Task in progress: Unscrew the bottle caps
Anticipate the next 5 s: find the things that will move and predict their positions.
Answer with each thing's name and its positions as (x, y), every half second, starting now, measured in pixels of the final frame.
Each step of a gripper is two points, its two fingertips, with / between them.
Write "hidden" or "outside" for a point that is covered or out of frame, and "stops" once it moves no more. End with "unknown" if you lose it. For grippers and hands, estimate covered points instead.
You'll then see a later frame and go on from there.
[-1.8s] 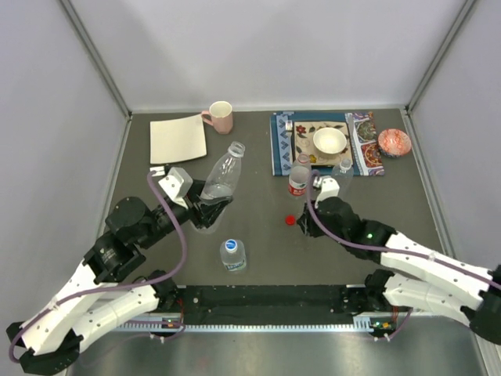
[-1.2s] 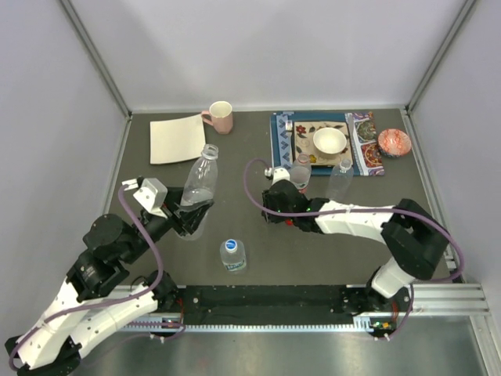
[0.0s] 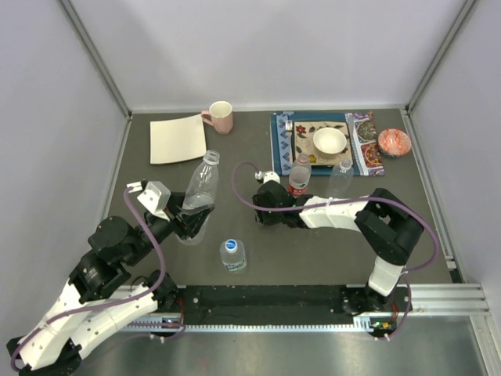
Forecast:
slim clear bottle with red-white label: (200, 197) (200, 198) (214, 191) (220, 190) (226, 188) (228, 190) (240, 151) (255, 169) (258, 173) stops
robot's left gripper: (201, 194)/(214, 204) (201, 194)/(214, 205) (213, 188)/(226, 199) (222, 185)/(235, 198) (227, 185)/(240, 199) (223, 180)/(244, 202) (175, 181)/(204, 195) (164, 196)/(193, 207) (169, 200)/(196, 210) stops
robot's right gripper: (258, 219)/(269, 216) (248, 190)/(265, 185) (258, 133)/(284, 128) (233, 152)/(244, 144) (234, 159)/(239, 154) (235, 160)/(239, 157) (249, 122)/(257, 118) (250, 147)/(258, 143) (252, 152)/(260, 149) (251, 156)/(263, 151) (249, 161)/(268, 154)

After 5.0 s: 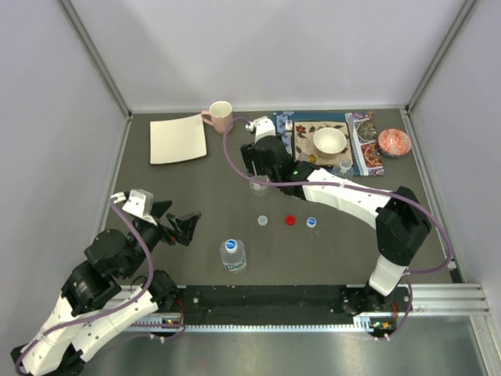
wide clear bottle with blue-green label: (233, 256) (233, 256) (233, 256) (233, 256) (233, 256) (235, 257) (241, 224) (261, 201) (277, 201) (274, 199) (263, 192)
blue and white bottle cap: (231, 245) (231, 245) (231, 245) (231, 245) hidden hidden (258, 180) (284, 173) (308, 171) (305, 168) (292, 160)
robot's left gripper: (172, 201)/(199, 212) (174, 202)/(201, 213) (174, 202)/(201, 213) (151, 203)/(180, 201) (161, 205)/(189, 200) (164, 207)/(192, 203) (162, 202)/(191, 200) (191, 152)/(218, 163) (251, 167)/(261, 196) (268, 175)/(273, 204) (273, 180)/(277, 209)
robot's right gripper: (249, 162)/(268, 154) (245, 165)/(267, 155) (240, 153)/(265, 141) (236, 208)/(253, 184) (225, 248)/(239, 224) (225, 244)/(232, 233) (236, 221)/(242, 213) (274, 169)/(280, 164) (310, 171)/(315, 166) (285, 174)/(290, 169) (281, 162)/(286, 156)

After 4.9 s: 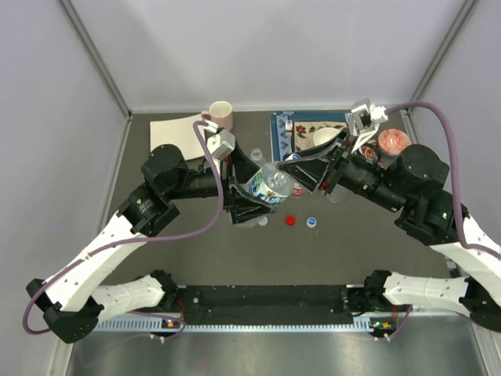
wide clear bottle with blue-green label: (264, 192) (261, 194) (241, 179) (232, 168) (232, 169) (229, 177) (228, 187) (240, 207) (251, 226) (252, 194) (252, 176)
blue and white bottle cap: (293, 160) (289, 161) (260, 147) (246, 140) (244, 139) (243, 145) (247, 154) (264, 178) (281, 202) (277, 167) (271, 149)
robot's left gripper: (273, 179)/(277, 208) (273, 190)/(274, 210) (244, 175)/(258, 193) (225, 167)/(245, 181) (225, 167)/(245, 181) (223, 168)/(243, 181) (231, 181)/(247, 199) (261, 216)/(260, 240) (267, 227)/(258, 248) (258, 190)/(264, 211) (248, 170)/(265, 189)
robot's right gripper: (280, 162)/(285, 156) (277, 163)/(281, 157) (291, 142)/(309, 133) (251, 135)/(273, 129) (240, 139)/(255, 135) (239, 138)/(247, 135) (241, 153)/(245, 148) (270, 199)/(268, 189) (277, 212)/(272, 201) (281, 161)/(288, 137) (272, 125)/(287, 121)

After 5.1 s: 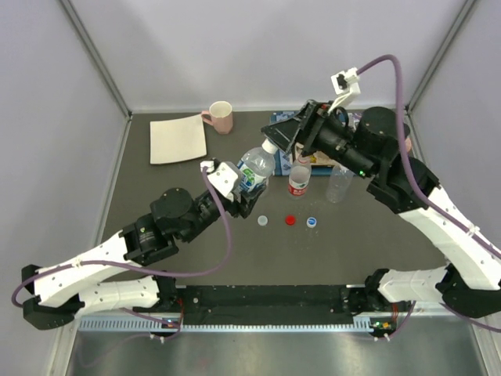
wide clear bottle with blue-green label: (252, 173) (247, 169) (245, 168) (244, 170) (253, 193) (255, 215) (255, 222) (256, 181) (245, 162) (242, 159) (241, 160)
blue and white bottle cap: (270, 146) (262, 141) (259, 139) (258, 140) (274, 162) (282, 193) (283, 203) (280, 152) (259, 133) (255, 132) (253, 132)
robot's left gripper: (246, 168)/(265, 185) (238, 163)/(258, 179) (236, 163)/(257, 178) (235, 165)/(255, 180) (264, 185)/(267, 209) (271, 214)/(259, 236) (272, 223)/(257, 243) (262, 174)/(269, 195) (237, 161)/(257, 175) (231, 159)/(253, 172) (231, 158)/(253, 171)
robot's right gripper: (262, 128)/(279, 126) (256, 132)/(268, 131) (254, 137)/(264, 136) (253, 140)/(257, 139) (268, 166)/(268, 159) (278, 201)/(274, 191) (281, 213)/(274, 200) (282, 160)/(290, 136) (259, 133)/(279, 128) (249, 133)/(266, 131) (251, 128)/(258, 127)

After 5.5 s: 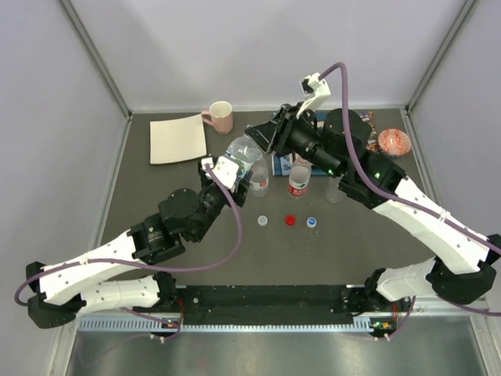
wide clear bottle with blue-green label: (240, 161) (246, 179) (255, 210) (257, 223) (259, 196) (259, 181) (257, 172) (254, 168) (252, 170) (251, 186) (255, 205)
blue and white bottle cap: (250, 132) (263, 148) (281, 188) (285, 206) (286, 170) hidden hidden hidden (268, 140) (271, 158) (287, 180)
robot's left gripper: (229, 160)/(251, 172) (250, 173)/(261, 194) (271, 209)/(262, 231) (270, 225)/(255, 244) (270, 193)/(269, 213) (259, 171)/(269, 191) (254, 165)/(270, 183) (248, 164)/(266, 180) (247, 163)/(265, 180) (259, 177)/(267, 198) (271, 211)/(258, 233)
robot's right gripper: (247, 131)/(253, 129) (259, 149)/(262, 143) (280, 196)/(276, 184) (284, 217)/(278, 205) (280, 188)/(280, 157) (279, 144)/(292, 130) (256, 141)/(275, 134) (261, 137)/(276, 133) (268, 135)/(271, 134) (267, 152)/(270, 146) (279, 197)/(276, 188)

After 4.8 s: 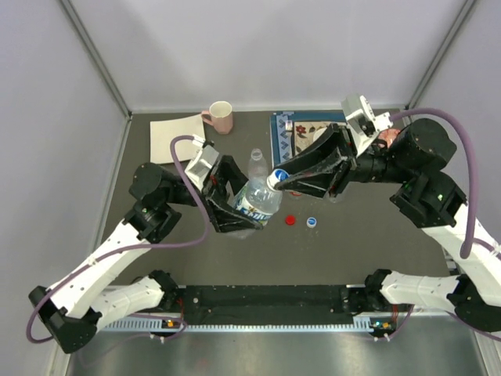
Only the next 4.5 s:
wide clear bottle with blue-green label: (255, 204) (256, 205) (257, 203) (212, 181) (179, 189) (173, 194) (173, 195) (174, 195) (182, 191) (215, 187)
blue and white bottle cap: (278, 178) (303, 178) (329, 176) (282, 199) hidden hidden hidden hidden (236, 228) (236, 228)
robot's left gripper: (270, 200)/(262, 223) (270, 213)/(257, 235) (271, 201)/(266, 220) (212, 171)/(226, 188) (180, 179)/(198, 191) (175, 186)/(193, 197) (175, 186)/(193, 197) (176, 187)/(194, 197) (179, 183)/(198, 193) (224, 182)/(237, 197)
robot's right gripper: (275, 182)/(274, 173) (280, 202)/(277, 192) (323, 179)/(323, 168) (278, 205)/(282, 202) (247, 231)/(250, 228) (236, 234)/(240, 231) (233, 226)/(237, 223) (232, 228)/(242, 223) (229, 196)/(244, 189) (276, 151)/(293, 142)

